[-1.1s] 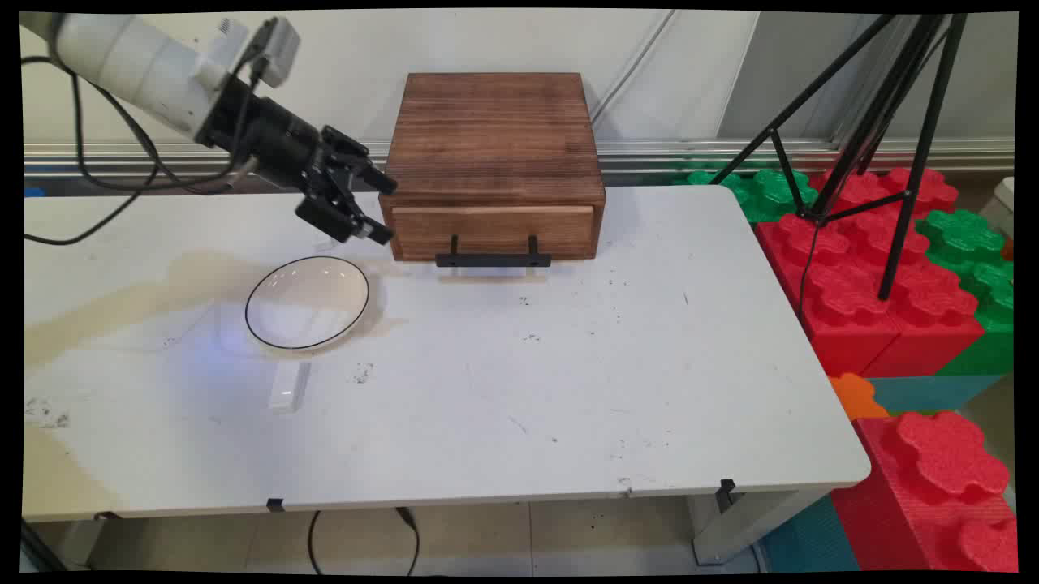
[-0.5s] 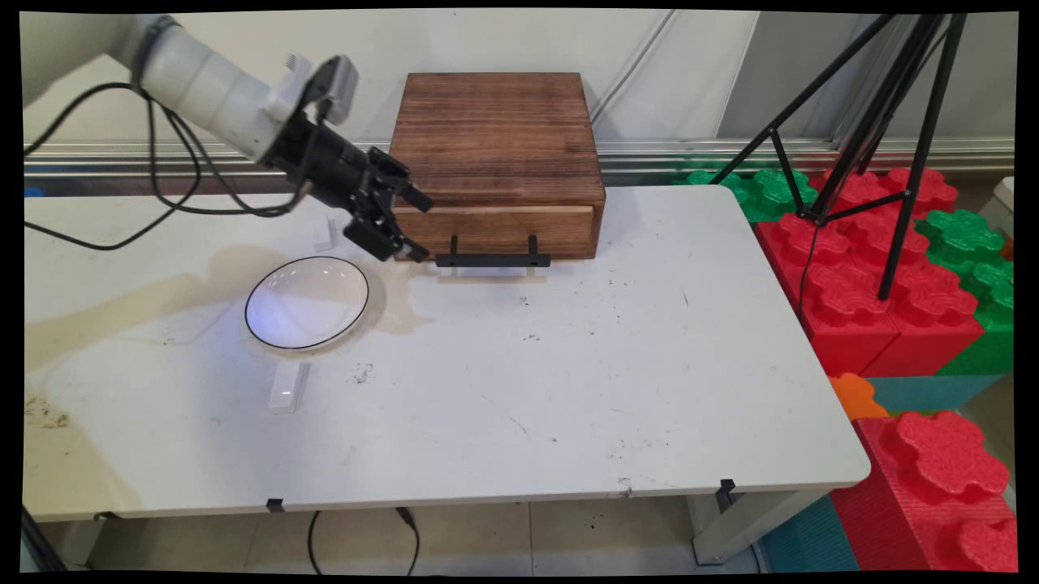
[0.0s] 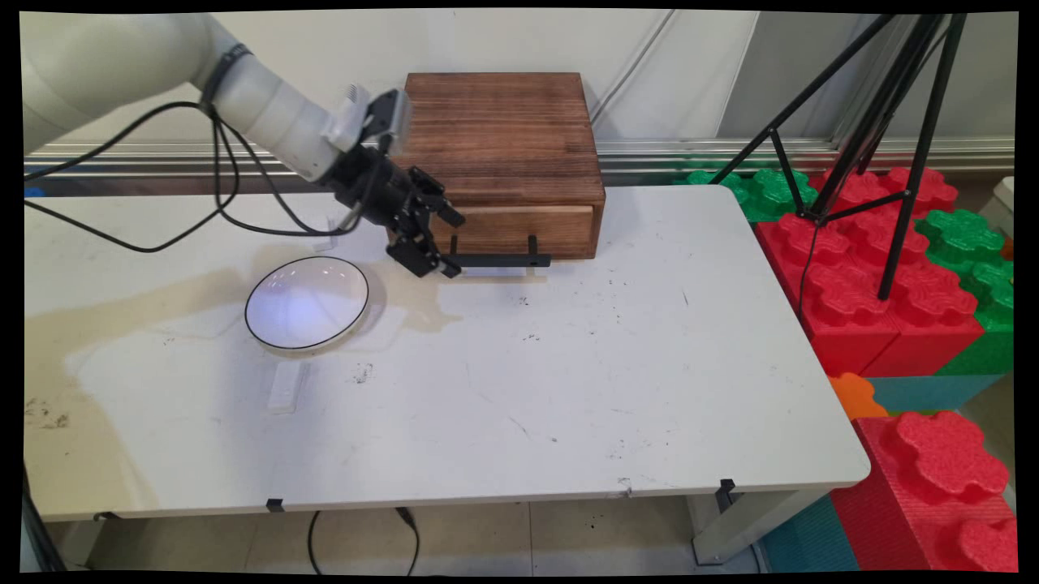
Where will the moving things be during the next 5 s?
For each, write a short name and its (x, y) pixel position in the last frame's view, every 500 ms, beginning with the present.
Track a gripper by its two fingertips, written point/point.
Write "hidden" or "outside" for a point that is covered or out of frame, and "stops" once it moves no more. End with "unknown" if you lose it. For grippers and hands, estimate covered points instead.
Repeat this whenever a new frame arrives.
wooden drawer with black handle: (494, 188) (494, 188) (494, 188) (494, 188) (494, 188) (494, 188) (494, 194) (494, 205) (494, 216) (494, 228) (494, 242)
black robot gripper: (463, 221)/(458, 271) (479, 230)/(475, 281) (487, 238)/(483, 288) (491, 244)/(487, 295) (496, 251)/(491, 301) (498, 255)/(495, 306) (501, 265)/(498, 316) (504, 279)/(500, 332) (506, 294)/(502, 350) (508, 311)/(503, 368) (508, 331)/(501, 391)

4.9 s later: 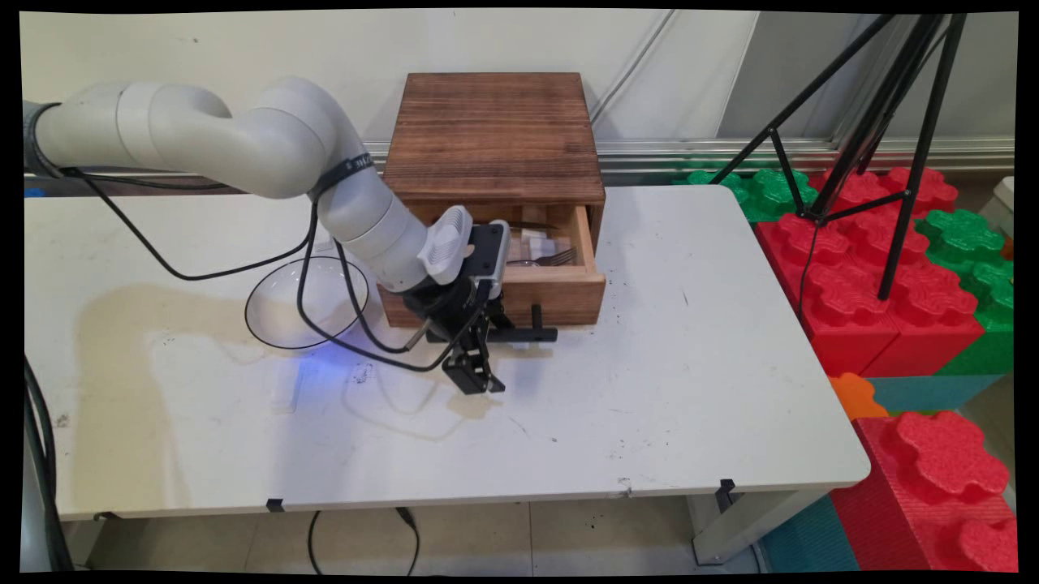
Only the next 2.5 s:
wooden drawer with black handle: (494, 240) (494, 255) (492, 270) (492, 286) (492, 302) (492, 315)
metal knife: (494, 222) (495, 237) (494, 253) (493, 268) (491, 282) (490, 294)
metal fork: (510, 261) (510, 279) (510, 298) (510, 315) (510, 332) (510, 346)
black robot gripper: (508, 328)/(502, 388) (507, 351)/(499, 414) (504, 374)/(494, 440) (502, 396)/(489, 467) (500, 417)/(484, 493) (498, 435)/(481, 514)

